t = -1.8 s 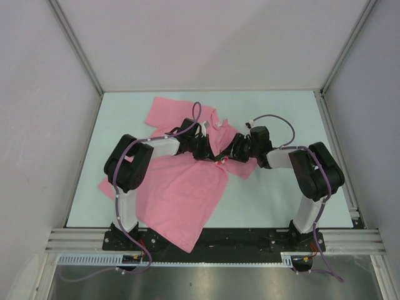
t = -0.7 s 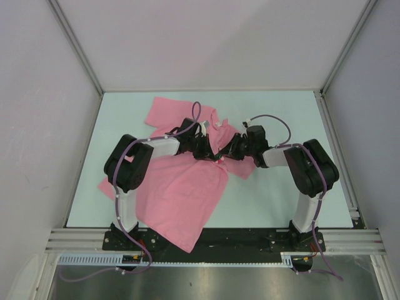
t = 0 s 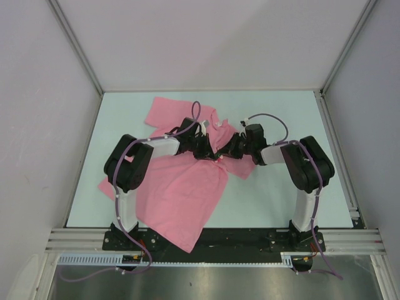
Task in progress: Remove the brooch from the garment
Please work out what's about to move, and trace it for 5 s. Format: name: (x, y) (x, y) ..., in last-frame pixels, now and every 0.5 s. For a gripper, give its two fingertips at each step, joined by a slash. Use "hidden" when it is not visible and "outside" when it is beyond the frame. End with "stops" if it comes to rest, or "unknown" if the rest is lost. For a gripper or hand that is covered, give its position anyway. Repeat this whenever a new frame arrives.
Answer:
pink flower brooch: (218, 156) (217, 156) (217, 153) (219, 151) (221, 151) (221, 150) stops
robot's left gripper: (216, 159)/(216, 159) (210, 153)/(215, 151) (211, 141)/(217, 140) (215, 142)/(220, 140) (217, 147)/(222, 145) (218, 148)/(220, 146) (218, 145)/(219, 145) (217, 148)/(217, 148) (217, 147)/(217, 147) stops
robot's right gripper: (219, 153)/(219, 153) (218, 153)/(218, 153) (217, 149)/(217, 149) (225, 148)/(225, 148) (225, 145)/(225, 145) (225, 146)/(225, 146) (224, 145)/(224, 145) (222, 147)/(223, 148) (220, 145)/(221, 146) (219, 145)/(220, 146) (218, 142)/(219, 143)

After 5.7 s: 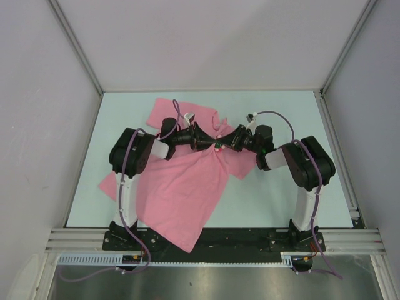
pink flower brooch: (219, 144) (219, 146) (219, 148) (223, 152) (234, 153) (245, 153) (256, 153) (263, 146) (244, 143) (226, 149) (219, 145)
robot's left gripper: (216, 145)/(217, 141) (215, 145)/(216, 143) (214, 148)/(215, 147) (209, 147)/(213, 145) (206, 138)/(210, 136) (194, 121)/(194, 121) (192, 112)/(192, 112) (189, 107)/(190, 105) (206, 99)/(212, 98) (204, 144)/(208, 148) (208, 147)/(209, 149)
robot's right gripper: (218, 140)/(218, 140) (218, 140)/(218, 141) (218, 144)/(219, 144) (222, 147)/(223, 147) (233, 150)/(235, 150) (243, 152)/(245, 152) (259, 150)/(261, 151) (275, 143)/(277, 144) (240, 139)/(242, 139) (226, 146)/(227, 146) (220, 137)/(221, 137)

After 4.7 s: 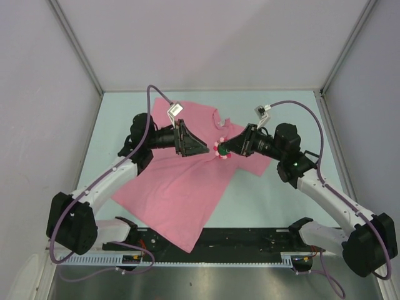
pink flower brooch: (222, 149) (217, 143) (215, 140) (214, 141) (214, 143) (216, 145) (217, 146) (217, 148) (216, 148) (215, 148) (213, 147)
robot's left gripper: (207, 145)/(209, 149) (210, 147)/(210, 149) (212, 144)/(211, 145) (210, 146)/(211, 146) (213, 145)/(213, 145) (214, 146)/(214, 146) (214, 148)/(214, 148) (214, 148)/(214, 148) (214, 149)/(214, 149) (214, 149)/(214, 149) (209, 146)/(211, 148)
robot's right gripper: (222, 144)/(223, 143) (218, 136)/(219, 136) (214, 134)/(215, 134) (215, 137)/(216, 136) (213, 138)/(214, 138) (216, 140)/(217, 140) (219, 140)/(220, 140) (217, 142)/(218, 142) (216, 144)/(217, 144) stops

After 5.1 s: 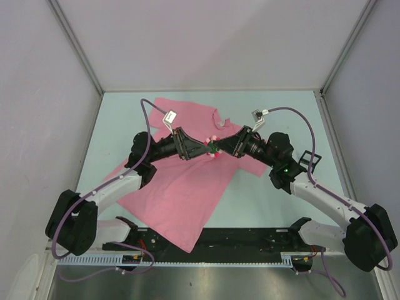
pink flower brooch: (212, 147) (212, 147) (212, 148) (212, 150) (212, 152) (214, 158) (212, 163) (210, 164) (212, 160) (213, 159) (214, 157)
robot's left gripper: (209, 146)/(211, 148) (210, 145)/(213, 147) (211, 144)/(212, 145) (212, 147)/(212, 147) (213, 150)/(213, 150) (214, 156)/(214, 156) (214, 160)/(213, 160) (216, 161)/(214, 160) (204, 152)/(202, 156) (208, 157)/(208, 160) (209, 158)/(209, 158)
robot's right gripper: (214, 142)/(215, 142) (213, 142)/(214, 142) (213, 143)/(214, 143) (213, 145)/(214, 145) (212, 148)/(213, 147) (213, 153)/(213, 152) (211, 157)/(212, 157) (209, 159)/(209, 159) (213, 154)/(214, 154) stops

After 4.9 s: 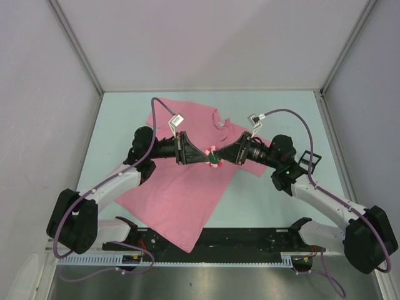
pink flower brooch: (214, 157) (214, 156) (215, 155) (229, 152) (277, 163) (303, 173) (306, 173) stops
robot's left gripper: (209, 158)/(209, 158) (208, 157)/(208, 157) (208, 157)/(208, 157) (204, 149)/(209, 152) (192, 144)/(201, 144) (198, 152)/(204, 150) stops
robot's right gripper: (214, 152)/(215, 151) (218, 151)/(220, 150) (219, 153)/(220, 152) (226, 153)/(226, 153) (282, 158)/(282, 158) (304, 168)/(304, 168) (309, 166)/(309, 166) (309, 165)/(309, 165) (310, 164)/(310, 164) (309, 164)/(309, 164) (307, 165)/(308, 165)

